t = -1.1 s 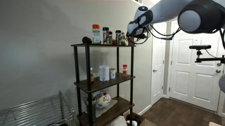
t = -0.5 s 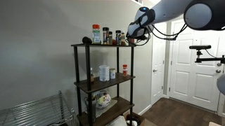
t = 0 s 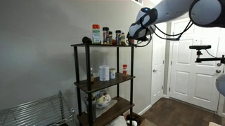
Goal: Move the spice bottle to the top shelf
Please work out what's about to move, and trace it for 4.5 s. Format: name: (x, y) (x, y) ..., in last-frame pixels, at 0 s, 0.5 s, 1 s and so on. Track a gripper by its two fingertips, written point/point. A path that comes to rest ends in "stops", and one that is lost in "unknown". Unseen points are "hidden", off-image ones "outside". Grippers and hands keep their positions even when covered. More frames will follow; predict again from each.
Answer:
gripper: (137, 42)/(129, 40) (136, 43)/(132, 42) (134, 43)/(133, 43) (133, 42)/(133, 42) (132, 42)/(132, 42) (132, 42)/(131, 42) (132, 43)/(132, 43) (132, 43)/(132, 43) (135, 44)/(135, 44) (140, 51)/(139, 51)

